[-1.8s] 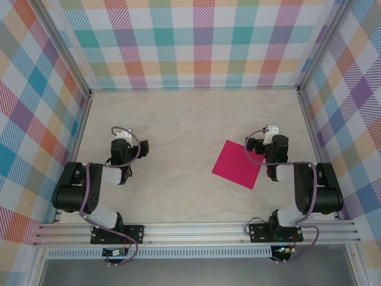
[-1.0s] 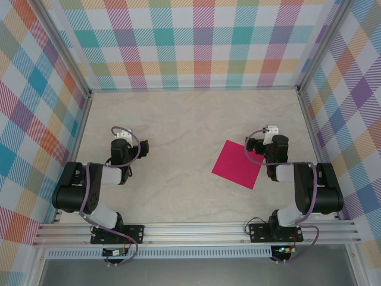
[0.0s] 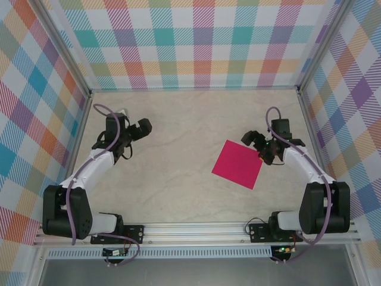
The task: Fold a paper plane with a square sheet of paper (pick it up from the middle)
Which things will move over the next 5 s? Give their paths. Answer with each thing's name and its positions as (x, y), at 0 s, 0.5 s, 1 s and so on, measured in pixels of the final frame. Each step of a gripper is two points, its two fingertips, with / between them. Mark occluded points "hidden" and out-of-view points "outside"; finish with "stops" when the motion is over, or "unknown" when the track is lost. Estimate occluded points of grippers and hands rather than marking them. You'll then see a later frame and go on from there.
red square paper sheet: (239, 164) (236, 162) (230, 159) (218, 158) (218, 158) (218, 158) (218, 158) (219, 158) (218, 157) (195, 153) (203, 157)
robot's left gripper: (130, 132)/(147, 124) (131, 135)/(149, 127) (135, 138)/(153, 130) (136, 138)/(153, 130) (135, 139)/(152, 130) (135, 139)/(153, 131) (135, 141)/(153, 133) (135, 140)/(153, 131) (139, 142)/(156, 133) (153, 148)/(167, 139) (160, 150)/(174, 142)
robot's right gripper: (244, 141)/(258, 154) (234, 152)/(249, 165) (220, 144)/(236, 154) (208, 153)/(228, 155) (208, 157)/(228, 157) (209, 158)/(229, 157) (210, 159)/(229, 159) (212, 159)/(229, 158) (213, 157)/(220, 157) (192, 152)/(196, 154) (199, 157)/(208, 160)

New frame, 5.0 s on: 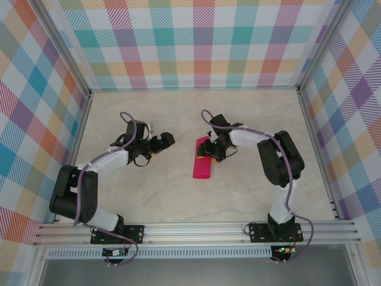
robot's left gripper: (160, 150)/(174, 142) (176, 154)/(181, 151) (195, 161)/(195, 161) (198, 164)/(198, 164) (197, 165)/(197, 165) (197, 165)/(197, 165) (196, 160)/(196, 160) (189, 152)/(189, 152) (185, 155)/(185, 155) (187, 154)/(187, 154) (188, 154)/(188, 154)
robot's right gripper: (199, 157)/(208, 160) (201, 158)/(211, 160) (201, 158)/(211, 160) (201, 158)/(211, 160) (201, 156)/(211, 159) (205, 157)/(213, 160) (207, 159)/(213, 161) stops

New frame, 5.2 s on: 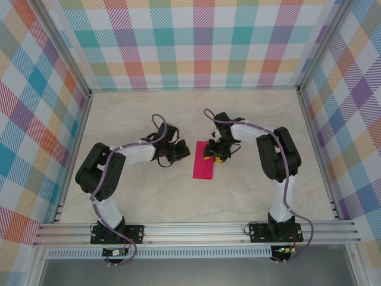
robot's left gripper: (188, 154)/(188, 154) (189, 155)/(189, 155) (191, 156)/(191, 156) (193, 156)/(193, 156) (196, 157)/(196, 157) (199, 158)/(199, 158) (199, 159)/(199, 159) (199, 159)/(199, 159) (198, 161)/(199, 161) stops
robot's right gripper: (206, 161)/(214, 163) (207, 161)/(214, 163) (207, 161)/(214, 163) (207, 161)/(214, 163) (207, 161)/(214, 164) (207, 161)/(214, 164) (207, 161)/(214, 164) (207, 161)/(214, 164) (206, 159)/(214, 162) (210, 149)/(217, 152) (204, 159)/(205, 160)

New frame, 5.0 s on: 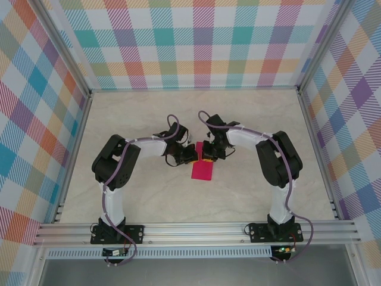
robot's right gripper: (204, 159)/(205, 160) (210, 162)/(211, 162) (214, 155)/(215, 156) (209, 157)/(209, 158) (215, 145)/(216, 145) (211, 147)/(211, 147) (221, 138)/(222, 138) (207, 146)/(207, 147) (214, 144)/(215, 145) (203, 154)/(203, 154) (204, 167)/(205, 168)

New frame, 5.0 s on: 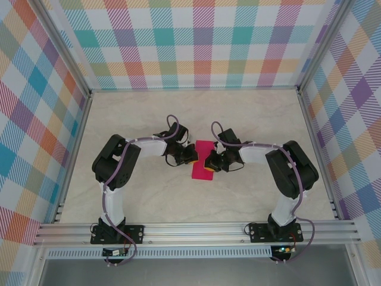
red square paper sheet: (204, 160) (204, 160) (204, 160) (204, 160) (201, 162) (198, 165) (195, 167) (195, 162) (197, 155) stops
robot's left gripper: (196, 164)/(196, 164) (196, 164)/(196, 164) (196, 164)/(196, 164) (196, 164)/(196, 164) (196, 163)/(197, 163) (197, 161)/(198, 161) (179, 157)/(184, 156) (158, 158)/(171, 152) (164, 158)/(178, 149) (190, 162)/(192, 160) (196, 160)/(196, 160)
robot's right gripper: (204, 167)/(205, 168) (209, 175)/(210, 176) (209, 165)/(211, 165) (204, 171)/(205, 171) (214, 181)/(215, 182) (204, 152)/(205, 152) (202, 157)/(204, 158) (186, 153)/(187, 153) (207, 152)/(208, 153) (204, 160)/(205, 160) (202, 158)/(202, 158)

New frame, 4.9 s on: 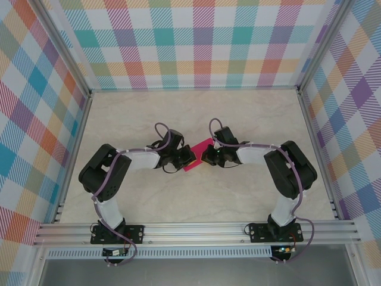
robot's left gripper: (196, 160)/(196, 160) (196, 161)/(197, 161) (199, 161)/(199, 161) (197, 164)/(197, 163) (196, 164)/(196, 164) (195, 165)/(195, 165) (190, 166)/(191, 166) (195, 161)/(195, 161) (201, 161)/(202, 161) (196, 164)/(197, 164) (185, 168)/(185, 168)
robot's right gripper: (202, 159)/(202, 159) (202, 159)/(202, 160) (202, 159)/(202, 159) (200, 158)/(201, 158) (207, 156)/(207, 156) (221, 148)/(222, 148) (215, 147)/(215, 148) (207, 154)/(207, 154) stops

